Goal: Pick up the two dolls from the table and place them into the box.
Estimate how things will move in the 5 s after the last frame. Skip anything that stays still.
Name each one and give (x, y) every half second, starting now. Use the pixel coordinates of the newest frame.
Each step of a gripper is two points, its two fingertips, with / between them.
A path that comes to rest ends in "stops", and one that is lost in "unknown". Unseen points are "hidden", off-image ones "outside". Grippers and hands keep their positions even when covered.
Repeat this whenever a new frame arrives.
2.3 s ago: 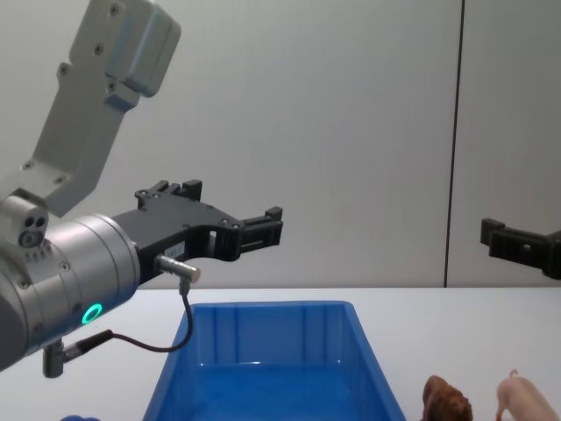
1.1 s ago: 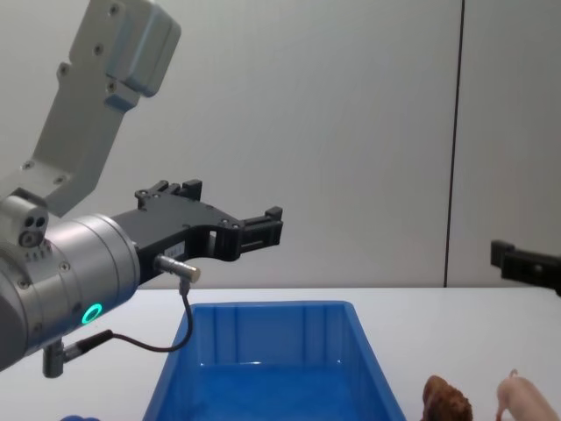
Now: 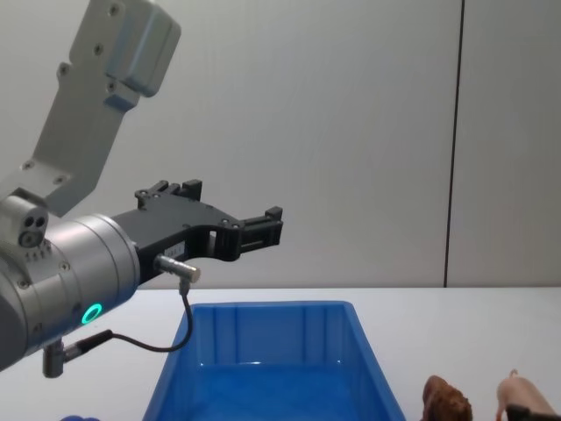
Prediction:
pink toy pig: (528, 406) (524, 405) (522, 393) (515, 329) (451, 246) (352, 253) (228, 400) stops
right gripper: (515, 416)/(559, 386) (520, 419)/(559, 403) (524, 411)/(558, 405) (517, 352)/(551, 339) (450, 266)/(485, 253) (353, 273)/(388, 261) (311, 286)/(366, 266) (380, 301)/(442, 275) (430, 358)/(491, 326) (428, 397)/(485, 370) (434, 418)/(484, 396)

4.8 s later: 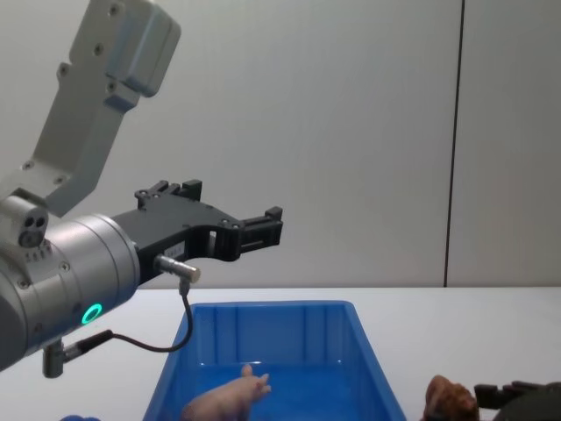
pink toy pig: (226, 400) (226, 400) (226, 400) (215, 399) (203, 398) stops
brown toy lion: (450, 407) (452, 396) (453, 332) (369, 356) (285, 380) (268, 385) stops
left gripper: (275, 217)/(194, 189) (275, 217)/(194, 189) (275, 217)/(194, 189) (275, 217)/(194, 189) (275, 217)/(194, 189) (275, 217)/(194, 189) (266, 220)/(185, 190) (223, 244)/(140, 214) (153, 311)/(64, 284) (116, 374)/(32, 354) (104, 398)/(40, 387)
right gripper: (427, 419)/(482, 396) (445, 414)/(487, 396) (444, 347)/(494, 329) (389, 317)/(440, 296) (334, 287)/(387, 264) (361, 283)/(417, 255) (408, 293)/(465, 262) (435, 300)/(492, 267) (441, 302)/(498, 269) stops

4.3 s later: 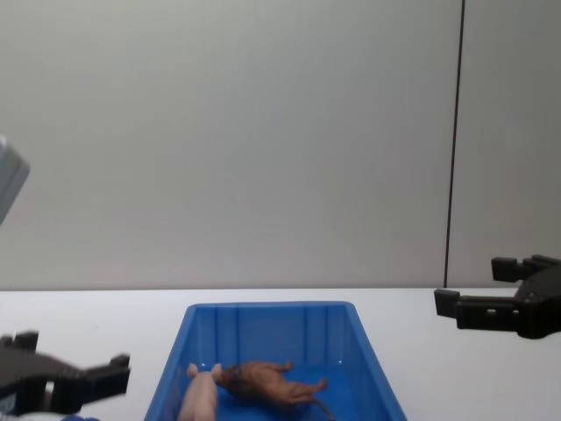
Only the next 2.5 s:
round blue toy: (80, 419) (75, 419) (70, 419) (70, 397) (118, 334) (227, 342)
left gripper: (121, 365)/(29, 340) (109, 388)/(37, 374) (97, 412)/(45, 408) (97, 402)/(52, 396) (145, 343)/(100, 332) (245, 292)/(187, 272)

